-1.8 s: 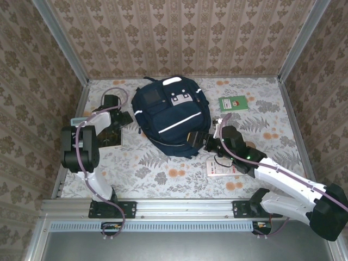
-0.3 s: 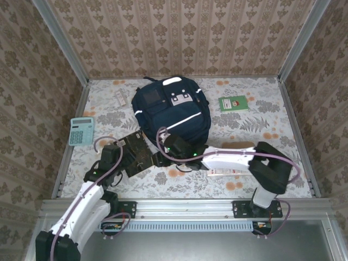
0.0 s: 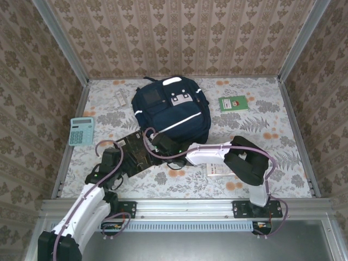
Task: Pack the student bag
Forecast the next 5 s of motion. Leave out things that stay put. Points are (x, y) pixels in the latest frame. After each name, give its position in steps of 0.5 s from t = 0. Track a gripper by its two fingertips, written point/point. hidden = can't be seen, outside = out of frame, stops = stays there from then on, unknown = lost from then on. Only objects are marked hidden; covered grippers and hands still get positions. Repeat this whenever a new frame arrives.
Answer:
black book: (134, 154) (134, 154) (133, 154) (136, 152) (140, 147) (140, 145) (139, 145) (141, 143) (152, 135) (156, 131) (163, 129)
left gripper: (131, 159)/(133, 165) (131, 160)/(132, 166) (133, 157)/(135, 163) (132, 158)/(134, 163) (131, 160)/(133, 165) (131, 160)/(133, 165) (133, 160)/(134, 165) (137, 157)/(138, 162) (148, 147)/(147, 152) (153, 143)/(152, 148) (155, 142)/(154, 147)
right gripper: (149, 154)/(153, 163) (147, 151)/(152, 160) (147, 151)/(152, 160) (149, 149)/(153, 157) (152, 143)/(156, 152) (152, 144)/(156, 152) (152, 149)/(155, 155) (152, 149)/(155, 155) (156, 140)/(159, 144) (156, 134)/(160, 138) (163, 133)/(166, 137)

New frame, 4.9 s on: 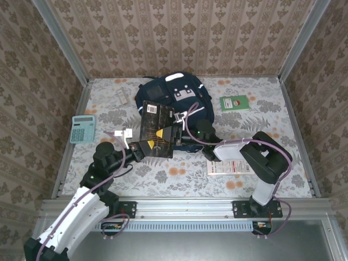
navy backpack: (175, 111) (175, 111) (175, 111) (175, 111) (175, 111) (175, 111) (175, 111) (175, 111) (175, 111) (178, 116) (179, 120)
black book: (157, 130) (179, 128) (200, 125) (231, 127) (240, 135) (240, 136) (241, 136) (241, 136) (241, 136) (225, 136) (209, 131)
left gripper: (153, 143)/(152, 148) (160, 139)/(159, 145) (168, 135)/(166, 142) (185, 132)/(183, 138) (201, 131)/(196, 136) (203, 133)/(198, 137) (205, 135)/(200, 138) (206, 136)/(202, 140) (205, 136)/(202, 139) (203, 118)/(200, 121) (199, 112)/(197, 114)
right gripper: (157, 133)/(160, 137) (178, 133)/(181, 138) (199, 134)/(201, 139) (227, 139)/(228, 144) (234, 146)/(235, 151) (234, 147)/(235, 152) (235, 147)/(236, 151) (236, 146)/(237, 151) (236, 146)/(237, 151) (223, 146)/(224, 151) (208, 138)/(210, 143)

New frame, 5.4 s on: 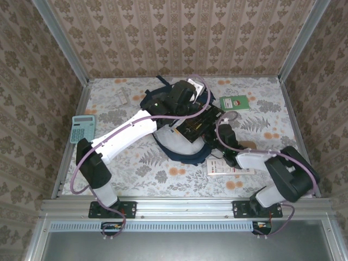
black book: (198, 121) (190, 110) hidden hidden hidden hidden hidden hidden hidden hidden hidden
small green notebook: (234, 103) (234, 103) (234, 103) (234, 103) hidden hidden hidden (225, 113) (224, 115) (226, 122) (227, 125)
left gripper: (198, 109)/(196, 111) (198, 109)/(196, 111) (190, 112)/(188, 114) (184, 115)/(182, 117) (183, 116)/(181, 118) stops
right gripper: (199, 127)/(201, 132) (189, 119)/(190, 123) (197, 120)/(195, 127) (205, 117)/(202, 125) (214, 107)/(211, 115) (223, 98)/(220, 105) (218, 105)/(213, 114) (214, 113)/(210, 122) (216, 107)/(213, 116) (222, 116)/(218, 126) (220, 120)/(233, 131)

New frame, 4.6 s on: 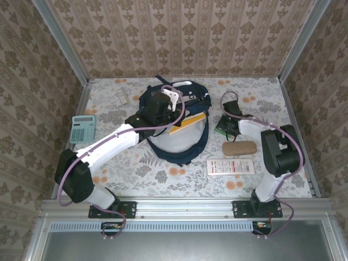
small green notebook: (227, 124) (227, 125) (227, 125) (226, 125) (223, 126) (222, 126) (222, 126) (222, 125) (222, 126) (211, 127) (203, 128)
right gripper: (223, 118)/(219, 128) (219, 120)/(236, 131) (215, 121)/(242, 133) (213, 123)/(239, 135) (210, 126)/(236, 138) (209, 129)/(235, 139) (209, 132)/(235, 140) (210, 132)/(234, 138) (212, 132)/(229, 137) (202, 139)/(217, 141) (195, 144)/(209, 142)

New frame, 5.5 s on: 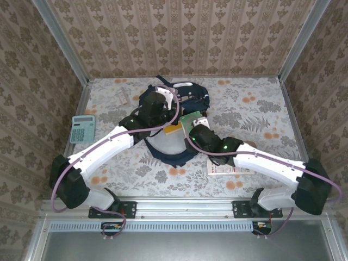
navy backpack: (174, 122) (174, 122) (174, 122) (174, 122) (173, 122) (168, 118) stops
small green notebook: (194, 126) (185, 125) (183, 127) (182, 127) (182, 127) (177, 120) (177, 115) stops
right gripper: (186, 142)/(200, 138) (175, 136)/(189, 133) (174, 136)/(192, 134) (187, 143)/(190, 148) (185, 144)/(186, 150) (181, 135)/(181, 141) (180, 124)/(179, 130) (189, 128)/(187, 135) (211, 145)/(208, 153) (232, 162)/(228, 170) (228, 158)/(225, 166)

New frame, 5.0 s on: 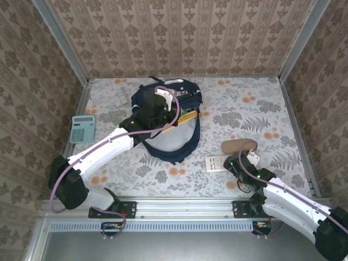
brown glasses case: (239, 146) (237, 144) (236, 140) (232, 134) (230, 131) (229, 129) (229, 129) (229, 129) (229, 128) (228, 127) (226, 125)
flat white printed package: (229, 163) (226, 159) (222, 153) (218, 150) (217, 150) (220, 153) (221, 153) (220, 152) (220, 150) (219, 147) (221, 145)
right gripper: (228, 158)/(225, 166) (220, 142)/(216, 151) (214, 134)/(210, 143) (206, 137)/(203, 147) (204, 143)/(201, 153) (208, 151)/(206, 162) (219, 155)/(216, 164) (224, 153)/(221, 162) (224, 149)/(221, 157) (224, 147)/(220, 153) (227, 144)/(222, 152)

